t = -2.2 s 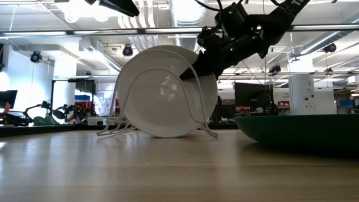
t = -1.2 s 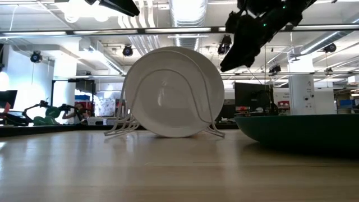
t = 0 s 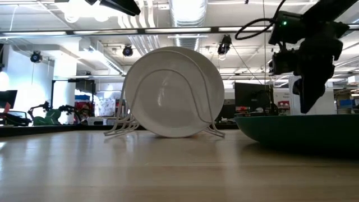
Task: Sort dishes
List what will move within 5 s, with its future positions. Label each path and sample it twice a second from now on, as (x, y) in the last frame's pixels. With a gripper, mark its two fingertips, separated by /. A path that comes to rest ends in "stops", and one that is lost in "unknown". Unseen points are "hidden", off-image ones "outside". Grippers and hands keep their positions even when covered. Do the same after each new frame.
dark green plate: (330, 131) (327, 114) (319, 99) (304, 85) (279, 52) (238, 13) (203, 11) (186, 20) (175, 31) (168, 42) (169, 56)
robot's left gripper: (136, 14)/(140, 13) (136, 16)/(140, 14) (136, 15)/(140, 14) (136, 15)/(140, 14) (134, 10)/(138, 9) outside/(134, 1) outside/(131, 1) outside/(125, 2) (109, 3)/(113, 6) (108, 5)/(112, 8) (108, 7)/(112, 10)
robot's right gripper: (306, 103)/(304, 112) (312, 126)/(310, 131) (314, 135)/(314, 136) (300, 102)/(300, 102) (285, 52)/(285, 52) (254, 17)/(254, 17) (229, 4)/(229, 4) (214, 15)/(214, 15) (205, 25)/(205, 25) (198, 35)/(198, 35) (197, 42)/(197, 42)

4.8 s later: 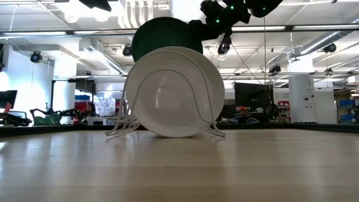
dark green plate: (167, 51) (171, 63) hidden hidden hidden hidden hidden hidden hidden hidden hidden
robot's left gripper: (108, 7)/(112, 10) (108, 7)/(112, 10) (108, 8)/(112, 11) (108, 9)/(112, 11) (108, 10)/(112, 13) (121, 13)/(125, 15) outside (198, 8)/(201, 7) (184, 21)/(187, 21) (167, 22)/(170, 23) (160, 27)/(163, 30)
robot's right gripper: (197, 40)/(197, 40) (198, 48)/(198, 48) (195, 63)/(195, 63) (193, 70)/(194, 70) (193, 68)/(198, 66) (210, 56)/(215, 55) (203, 5)/(203, 11) (211, 8)/(210, 13) (219, 53)/(221, 56) (217, 57)/(219, 57) (212, 53)/(213, 54)

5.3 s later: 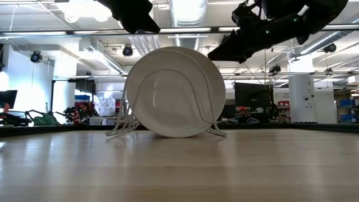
white plate: (176, 92) (173, 92) (168, 92) (168, 92) (167, 92) (167, 88) (171, 74) (178, 55) (192, 38) (237, 34) (290, 54)
robot's left gripper: (156, 27)/(159, 30) (155, 27)/(159, 30) (155, 27)/(159, 30) (156, 27)/(159, 30) (156, 28)/(160, 31) (156, 29)/(160, 32) (154, 28)/(158, 31) (156, 11)/(160, 14) outside outside outside
robot's right gripper: (209, 57)/(209, 59) (205, 66)/(205, 67) (204, 74)/(204, 76) (202, 81)/(203, 85) (191, 92)/(192, 94) (191, 92)/(191, 92) (194, 81)/(194, 82) (194, 66)/(195, 68) (214, 43)/(214, 46) (256, 40)/(256, 43) (309, 47)/(310, 51)

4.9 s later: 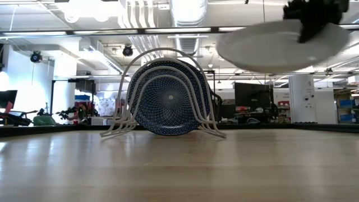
white plate: (283, 47) (316, 84) (325, 100) (322, 108) (313, 110) (303, 111) (305, 110) (310, 111) (321, 108) (322, 98) (316, 84)
robot's left gripper: outside outside outside outside outside outside outside outside outside (221, 46)/(234, 26) (235, 62)/(255, 33)
robot's right gripper: (301, 44)/(302, 49) (347, 73)/(349, 77) (358, 90)/outside (357, 101)/(358, 105) (339, 105)/(341, 109) (338, 113)/(339, 116) (332, 110)/(333, 113) (343, 105)/(344, 109) (343, 101)/(342, 105) (341, 88)/(338, 92) (321, 74)/(318, 78)

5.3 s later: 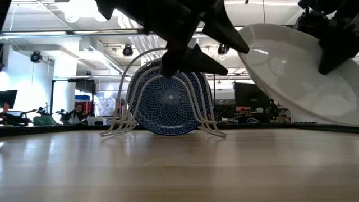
white plate: (312, 75) (306, 74) (313, 79) (315, 83) (318, 87) (322, 91) (326, 94) (329, 91) (331, 89) (336, 92) (341, 96)
robot's left gripper: (229, 72)/(248, 51) (240, 59)/(257, 39) (272, 75)/(288, 67) (272, 85)/(279, 82) (278, 84)/(283, 81) (279, 91)/(285, 87) (280, 95)/(286, 90) (281, 93)/(287, 88) (283, 91)/(289, 86) (280, 95)/(290, 88) (274, 100)/(292, 88)
robot's right gripper: (320, 74)/(317, 77) (315, 73)/(312, 77) (319, 75)/(316, 78) (324, 84)/(320, 88) (326, 69)/(319, 79) (338, 72)/(330, 83) (325, 53)/(320, 61) (332, 38)/(320, 53) (334, 51)/(317, 68) (318, 77)/(315, 79) (329, 83)/(327, 85)

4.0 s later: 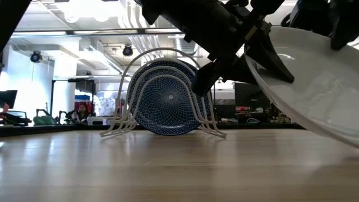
white plate: (331, 89) (336, 92) (341, 96) (342, 100) (341, 105) (341, 111) (339, 120) (336, 127) (334, 129) (334, 132) (333, 136)
robot's left gripper: (283, 91)/(289, 86) (280, 95)/(290, 88) (274, 100)/(292, 88) (261, 110)/(286, 95) (263, 107)/(292, 87) (226, 109)/(256, 93) (214, 92)/(240, 74) (212, 85)/(235, 67) (197, 58)/(217, 44) (196, 46)/(213, 32) (195, 47)/(213, 34)
robot's right gripper: (334, 51)/(317, 68) (318, 77)/(315, 79) (329, 83)/(327, 85) (332, 88)/(330, 90) (335, 92)/(334, 93) (343, 97)/(342, 98) (346, 113)/(345, 114) (333, 122)/(333, 123) (325, 123)/(324, 124) (322, 125)/(321, 126) (324, 130)/(321, 132)

